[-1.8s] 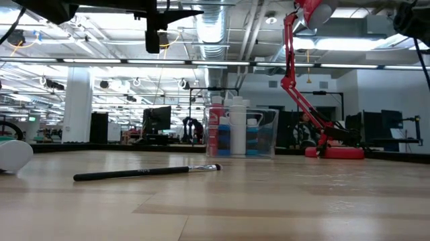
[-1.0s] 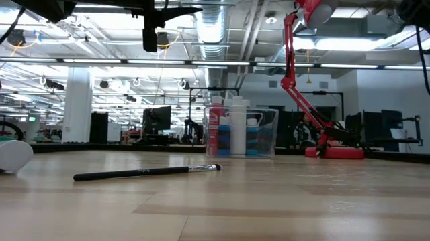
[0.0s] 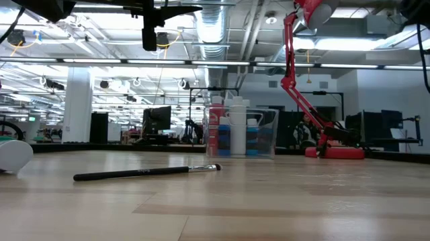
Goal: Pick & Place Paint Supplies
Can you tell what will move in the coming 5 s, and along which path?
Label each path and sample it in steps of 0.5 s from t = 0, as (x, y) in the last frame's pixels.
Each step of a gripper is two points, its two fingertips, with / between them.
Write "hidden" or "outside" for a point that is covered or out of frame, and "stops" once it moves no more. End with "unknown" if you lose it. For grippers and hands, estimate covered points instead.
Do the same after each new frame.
robot's left gripper: (201, 5)/outside (201, 5)/outside outside outside outside (130, 65)/(139, 53) (99, 51)/(104, 36) (85, 81)/(89, 65) (85, 43)/(82, 18) (77, 48)/(74, 23) (120, 108)/(122, 99)
robot's right gripper: outside outside outside outside outside outside outside outside outside (232, 66)/(230, 75) (225, 85)/(216, 99)

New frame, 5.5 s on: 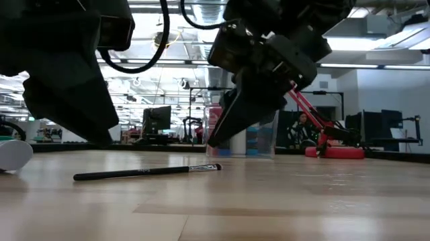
black-handled brush: (148, 172) (148, 172) (148, 172) (148, 172) (149, 173) (150, 173) (160, 170) (176, 169) (184, 164) (183, 156) (185, 153)
robot's left gripper: (111, 145)/(118, 127) (111, 143)/(118, 123) (108, 142)/(114, 122) (101, 142)/(105, 121) (99, 142)/(104, 121) (100, 142)/(104, 121) (97, 142)/(100, 120) (113, 142)/(120, 125) (155, 154)/(163, 149) (147, 164)/(150, 163) (147, 165)/(148, 162)
robot's right gripper: (217, 138)/(210, 144) (210, 156)/(204, 158) (217, 168)/(210, 169) (218, 177)/(214, 177) (228, 184)/(222, 183) (231, 198)/(226, 195) (230, 198)/(227, 196) (240, 191)/(240, 191) (240, 174)/(240, 174) (239, 169)/(239, 169) (229, 152)/(229, 152)

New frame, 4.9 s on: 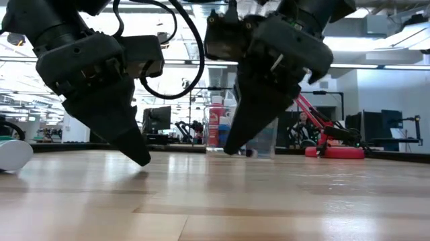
robot's left gripper: (147, 164)/(149, 162) (147, 165)/(148, 163) (144, 166)/(144, 164) (134, 170)/(134, 170) (119, 159)/(119, 159) (169, 30)/(169, 29) outside outside outside outside outside
robot's right gripper: (229, 152)/(229, 152) (226, 149)/(226, 149) (226, 149)/(226, 149) (228, 150)/(228, 150) (222, 80)/(229, 93) outside outside outside outside outside outside

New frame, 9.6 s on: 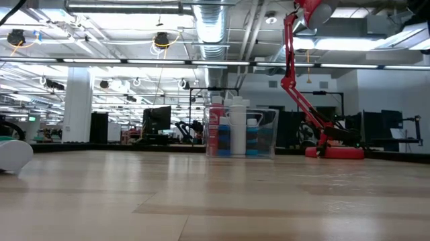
robot's left gripper: outside outside outside outside outside outside (105, 5)/outside (76, 79)/(36, 59) (37, 125)/outside outside (1, 143)/outside

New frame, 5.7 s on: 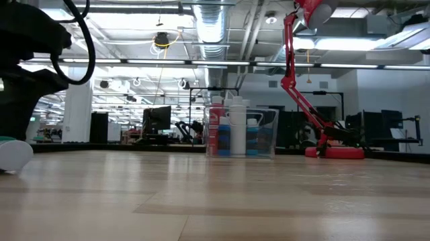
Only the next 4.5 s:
green paint bottle with white cap: (7, 155) (6, 155) (6, 155) (49, 99) (75, 66) hidden hidden hidden hidden hidden
robot's left gripper: (15, 142)/outside outside outside outside (122, 27)/(121, 6) outside outside outside stops

